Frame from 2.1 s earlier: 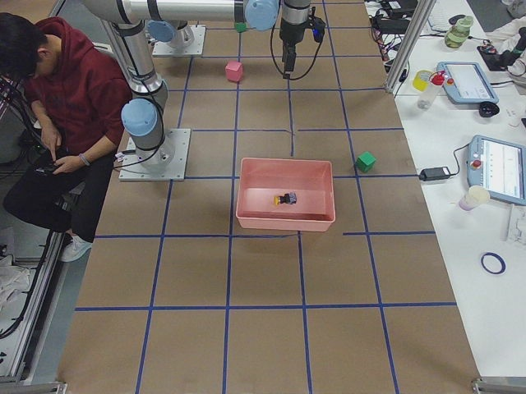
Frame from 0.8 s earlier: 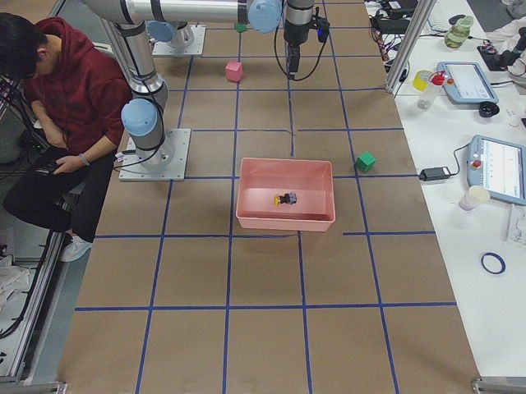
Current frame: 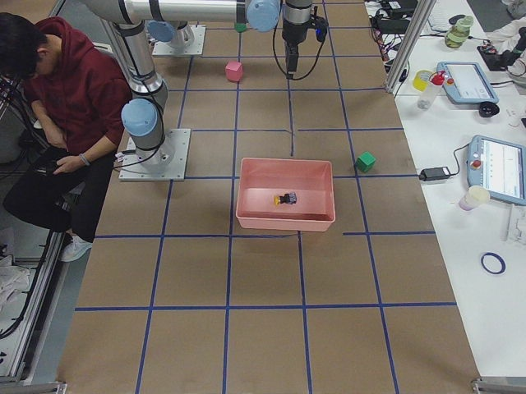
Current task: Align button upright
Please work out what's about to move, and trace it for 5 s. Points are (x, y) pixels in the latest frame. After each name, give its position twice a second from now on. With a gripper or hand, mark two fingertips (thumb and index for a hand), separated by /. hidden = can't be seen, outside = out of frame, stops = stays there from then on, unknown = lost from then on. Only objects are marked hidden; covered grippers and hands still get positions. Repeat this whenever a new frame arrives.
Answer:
yellow-capped black push button: (285, 199) (285, 199) (285, 199) (285, 199) (285, 199) (285, 199) (285, 199) (285, 199) (285, 199) (284, 199) (293, 172)
hand on the right: (56, 163)/(53, 173) (56, 163)/(53, 173) (56, 163)/(54, 173) (56, 163)/(54, 173) (56, 163)/(54, 173) (52, 164)/(53, 173) (46, 166)/(53, 173) stops
robot's right gripper: (289, 63)/(290, 78) (290, 67)/(290, 82) (289, 94)/(289, 110) (291, 134)/(288, 151) (286, 170)/(281, 189) (284, 183)/(279, 202) (285, 189)/(280, 207) (283, 190)/(278, 209) (283, 192)/(278, 208) (281, 196)/(279, 204) (285, 184)/(283, 193)

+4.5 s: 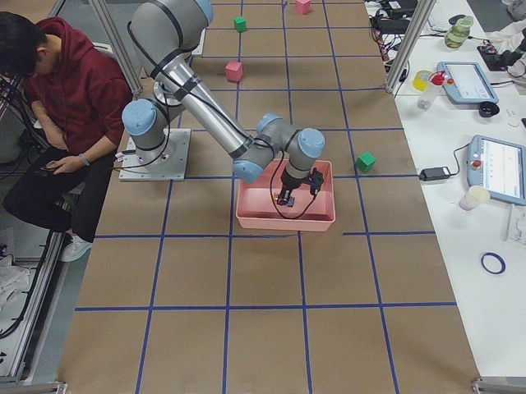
yellow-capped black push button: (284, 199) (293, 171) (302, 143) (311, 115) (317, 88) (315, 82) (311, 80) (308, 80) (305, 82) stops
robot's left gripper: outside outside outside outside outside outside outside outside outside outside outside/(281, 3)
robot's right gripper: (281, 196)/(279, 204) (285, 183)/(283, 192) (295, 158)/(293, 167) (307, 113)/(306, 120) (315, 85)/(314, 91) (314, 79)/(314, 84) (309, 77)/(310, 83) (303, 79)/(304, 85) (301, 81)/(302, 87) (303, 73)/(305, 87) (312, 66)/(314, 81)

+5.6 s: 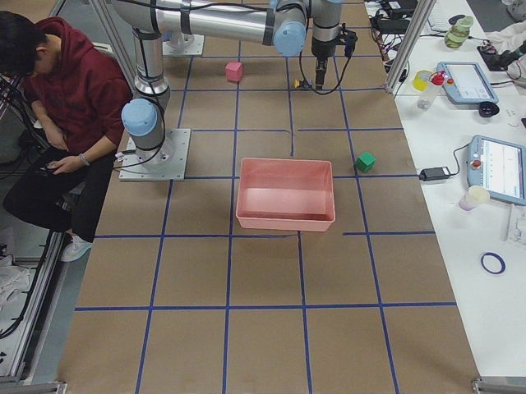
yellow-capped black push button: (303, 84) (303, 84) (303, 84) (303, 84) (306, 80) (312, 71) (303, 74) (294, 77) (288, 80) stops
robot's left gripper: (289, 31)/(291, 42) (294, 55)/(297, 67) (297, 71)/(300, 83) (298, 76)/(300, 88) (304, 76)/(305, 82) (309, 65)/(309, 71) (293, 65)/(296, 70) (285, 74)/(291, 78) (287, 74)/(292, 77) (287, 76)/(293, 80) (292, 65)/(303, 72)
robot's right gripper: (321, 71)/(319, 88) (306, 72)/(304, 89) (297, 77)/(294, 94) (292, 76)/(290, 92) (289, 70)/(290, 84) (288, 71)/(289, 84) (288, 73)/(289, 86) (284, 66)/(285, 80) (279, 56)/(279, 71) (284, 56)/(284, 72) (284, 56)/(284, 72)

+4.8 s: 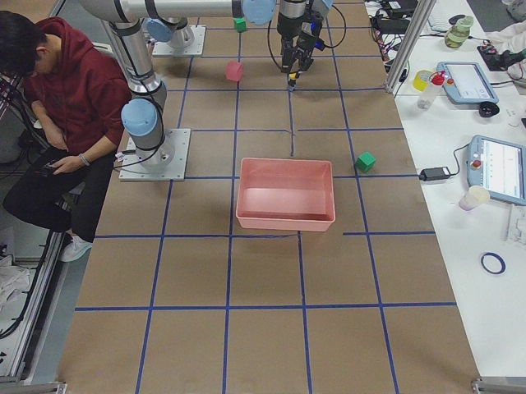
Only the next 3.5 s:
hand on the left: (65, 145)/(66, 150) (65, 145)/(66, 150) (65, 145)/(66, 150) (64, 142)/(65, 147) (63, 135)/(64, 141) (60, 127)/(60, 132) (35, 92)/(30, 93) (14, 63)/(3, 60)
hand on the right: (49, 166)/(53, 173) (50, 166)/(53, 173) (51, 166)/(53, 173) (52, 166)/(54, 174) (54, 166)/(55, 176) (55, 166)/(56, 177) (54, 162)/(52, 169) (53, 159)/(48, 163)
robot's left gripper: (290, 73)/(296, 77) (292, 50)/(304, 58) (283, 19)/(286, 28) outside/(282, 5) outside stops

